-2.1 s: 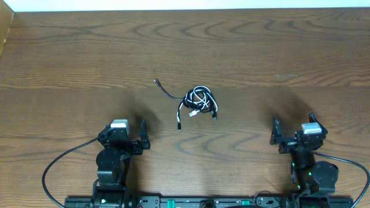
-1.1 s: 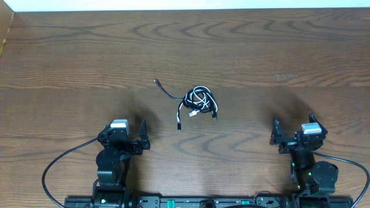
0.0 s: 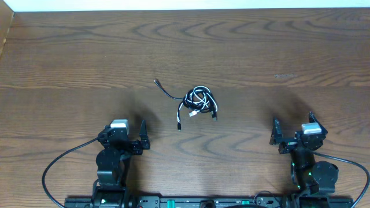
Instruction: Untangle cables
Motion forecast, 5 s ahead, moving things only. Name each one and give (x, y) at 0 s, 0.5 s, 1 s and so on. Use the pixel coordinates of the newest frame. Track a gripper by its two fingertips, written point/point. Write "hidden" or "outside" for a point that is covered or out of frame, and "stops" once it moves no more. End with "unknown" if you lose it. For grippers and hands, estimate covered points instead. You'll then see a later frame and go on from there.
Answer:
robot's left gripper: (115, 122)/(144, 122) (115, 122)/(144, 122) (115, 122)/(144, 122) (115, 122)/(144, 122) (118, 123)/(146, 123) (103, 129)/(135, 126) (97, 132)/(130, 128) (108, 130)/(140, 126) (117, 100)/(147, 98) (142, 97)/(166, 92) (160, 84)/(186, 86)
robot's right gripper: (274, 118)/(307, 114) (274, 118)/(307, 114) (274, 118)/(307, 114) (274, 118)/(307, 114) (274, 118)/(307, 114) (274, 118)/(307, 114) (273, 120)/(305, 116) (276, 116)/(308, 114) (271, 109)/(302, 105) (265, 110)/(294, 104) (265, 111)/(293, 105)

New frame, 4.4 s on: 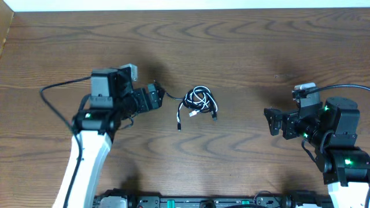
white cable: (198, 102) (198, 102) (198, 102) (200, 103) (207, 109) (217, 117) (227, 124) (220, 128) (219, 128) (223, 123) (218, 126)
black cable: (193, 101) (193, 101) (193, 101) (196, 103) (205, 109) (215, 117) (225, 125) (219, 129) (218, 127) (222, 122) (218, 125)
robot's left gripper: (138, 96)/(163, 92) (154, 82)/(180, 83) (174, 87)/(195, 89) (188, 97)/(197, 98) (205, 107)/(206, 108) (213, 114)/(214, 114) (222, 115)/(223, 116) (215, 120)/(216, 120) (213, 119)/(213, 120) (220, 112)/(221, 113) (215, 115)/(216, 116)
robot's right gripper: (265, 110)/(294, 104) (265, 110)/(294, 104) (264, 112)/(293, 105) (264, 113)/(293, 106) (258, 114)/(280, 108) (246, 118)/(258, 117) (238, 121)/(241, 120) (256, 121)/(256, 121) (247, 121)/(252, 121) (228, 125)/(232, 123) (228, 125)/(234, 122)

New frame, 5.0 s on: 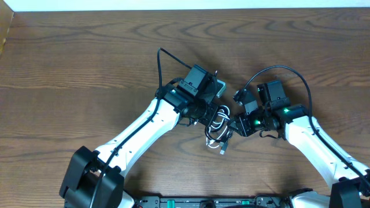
white cable: (218, 126) (219, 125) (226, 122) (232, 124) (223, 142) (223, 142) (223, 142) (230, 140) (226, 142) stops
black cable: (218, 125) (219, 124) (225, 121) (234, 125) (237, 146) (237, 146) (237, 146) (243, 142) (239, 143) stops
robot's left gripper: (215, 115)/(216, 116) (215, 115)/(216, 115) (215, 115)/(216, 115) (214, 118)/(215, 118) (213, 118)/(214, 119) (213, 118)/(214, 119) (213, 118)/(214, 119) (213, 119)/(214, 119) (213, 119)/(214, 119) (217, 122)/(218, 123) (220, 123)/(221, 124)
robot's right gripper: (228, 125)/(234, 122) (230, 124)/(232, 123) (243, 124)/(243, 124) (273, 130)/(274, 130) (249, 118)/(266, 120) (224, 125)/(239, 119) (230, 125)/(235, 123) (258, 129)/(258, 129) (248, 119)/(267, 124) (237, 121)/(259, 124) (244, 121)/(266, 125)

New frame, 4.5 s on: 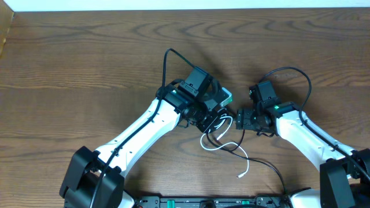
robot's left gripper: (217, 122)/(218, 123) (220, 123)/(221, 124) (222, 124)/(223, 125) (208, 114)/(221, 126) (198, 111)/(211, 122) (176, 98)/(193, 104) (168, 97)/(187, 100) (168, 98)/(187, 101) (173, 102)/(192, 104) (187, 109)/(205, 112) (197, 117)/(205, 119)
robot's right gripper: (237, 121)/(259, 124) (244, 121)/(266, 125) (232, 111)/(255, 110) (232, 113)/(255, 111) (231, 113)/(254, 111) (216, 120)/(235, 115) (207, 126)/(221, 122) (208, 124)/(214, 123) (213, 123)/(213, 123) (218, 123)/(218, 123) (219, 123)/(219, 123)

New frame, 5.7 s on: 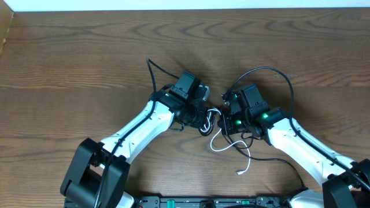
white cable: (224, 139) (227, 135) (237, 128) (246, 127) (232, 126) (229, 126) (229, 127) (230, 127) (233, 127) stops
black cable: (240, 140) (245, 138) (254, 133) (262, 130) (245, 128) (243, 128) (242, 128) (244, 129) (249, 132) stops
robot's left gripper: (202, 120)/(206, 121) (196, 116)/(197, 116) (177, 95)/(177, 95) (164, 92)/(165, 92) (177, 105)/(183, 104) (189, 115)/(196, 113) (194, 115)/(203, 112) (197, 114)/(198, 114) (162, 115)/(163, 115) (184, 101)/(187, 100) (195, 105)/(199, 105)
robot's right gripper: (219, 124)/(219, 124) (237, 131)/(237, 131) (258, 131)/(258, 131) (267, 127)/(267, 127) (238, 123)/(238, 123) (234, 124)/(234, 124) (234, 124)/(234, 124) (234, 125)/(234, 125) (252, 131)/(252, 131) (245, 128)/(245, 128) (243, 128)/(243, 128)

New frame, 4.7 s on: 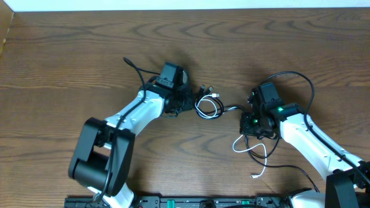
white cable: (231, 128) (234, 129) (234, 129) (235, 129) (239, 131) (232, 136) (230, 131) (231, 127) (234, 128) (236, 131) (231, 136)
black cable: (247, 132) (249, 132) (250, 133) (251, 133) (255, 134) (251, 137) (252, 133) (253, 131) (256, 131) (252, 133) (243, 136)
robot's left gripper: (190, 104)/(194, 103) (196, 103)/(201, 102) (201, 105)/(206, 104) (195, 108)/(196, 107) (197, 114)/(198, 114) (202, 114)/(202, 114) (199, 100)/(200, 100) (206, 96)/(206, 96) (211, 94)/(211, 94) (214, 97)/(215, 97) (186, 107)/(187, 107)
robot's right gripper: (243, 128)/(243, 128) (243, 128)/(243, 128) (243, 128)/(243, 128) (255, 137)/(255, 137) (242, 120)/(249, 120) (230, 122)/(240, 122) (226, 105)/(237, 105) (215, 111)/(223, 110) (214, 105)/(222, 106) (219, 115)/(223, 116) (249, 125)/(249, 125)

